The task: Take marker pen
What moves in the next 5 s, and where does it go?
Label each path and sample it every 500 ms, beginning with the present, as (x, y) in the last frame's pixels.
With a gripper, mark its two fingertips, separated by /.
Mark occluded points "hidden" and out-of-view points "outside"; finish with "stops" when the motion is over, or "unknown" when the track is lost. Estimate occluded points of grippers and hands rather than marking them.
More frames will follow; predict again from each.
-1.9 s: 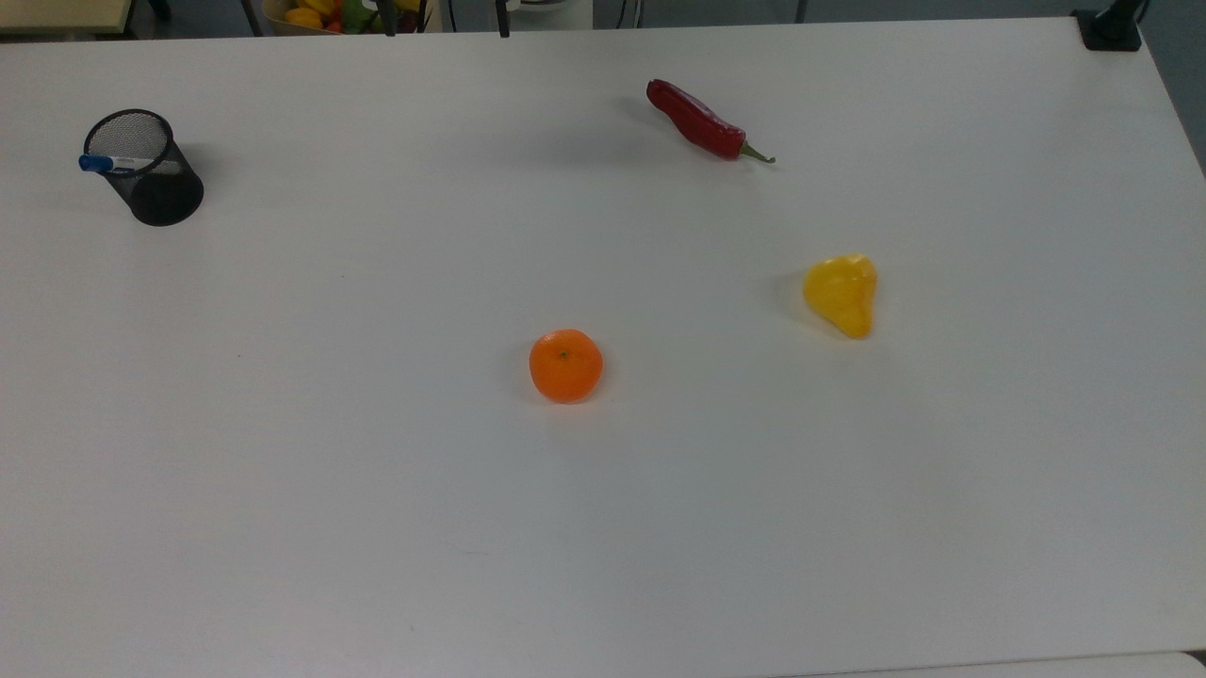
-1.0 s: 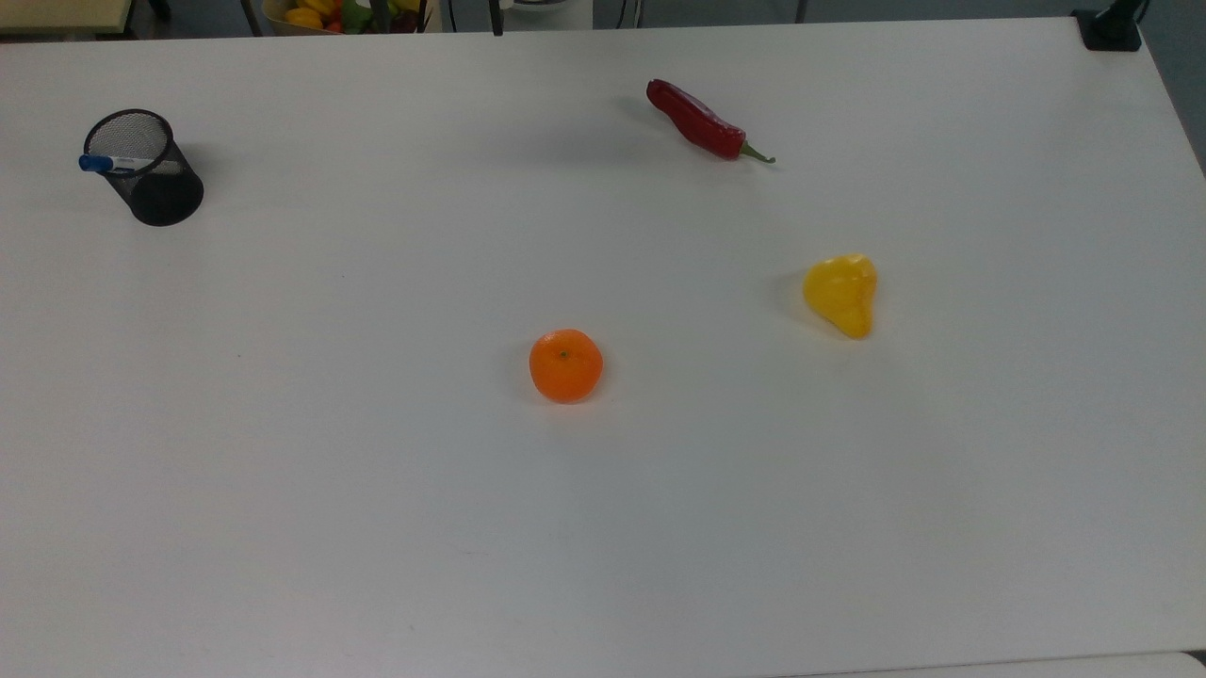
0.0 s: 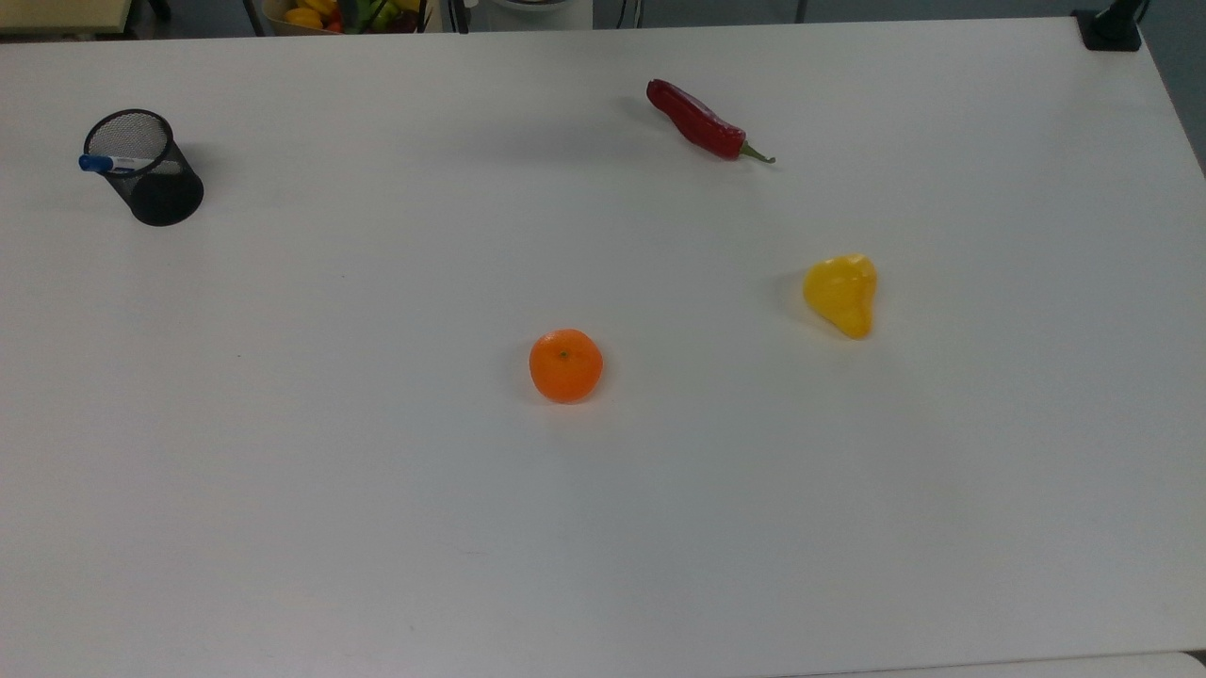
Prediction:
white marker with blue cap: (130, 166) (130, 166) (130, 166) (130, 166) (130, 166) (130, 166) (130, 166) (130, 166) (130, 166) (118, 161) (59, 112)
gripper: (356, 24)/(458, 29) (284, 20)/(386, 33) (152, 9)/(253, 36) (76, 38)/(168, 75) (65, 94)/(133, 127) (76, 113)/(131, 139) (74, 143)/(122, 166) (73, 155)/(121, 177) (82, 161)/(114, 176) (89, 165)/(103, 172) (18, 111)/(33, 119)

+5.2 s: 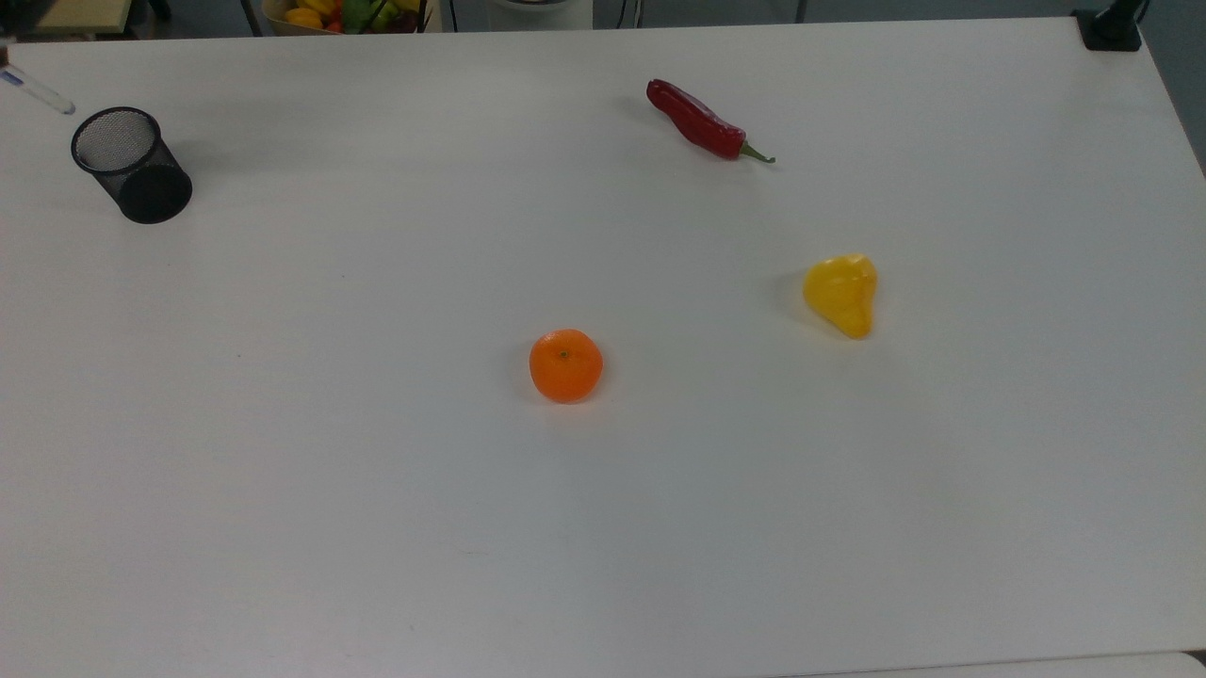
white marker with blue cap: (23, 81) (95, 51) (273, 70) (433, 117) (541, 171) (575, 224) (586, 261) (557, 266) (521, 266) (493, 266) (475, 266)
gripper: outside (33, 13)/(50, 20) (246, 56)/(264, 59) (435, 128)/(452, 128) (540, 191)/(556, 190) (578, 257)/(593, 256) (587, 289)/(602, 288) (564, 297)/(625, 294) (539, 238)/(626, 234) (468, 93)/(563, 94) (393, 9)/(491, 17)

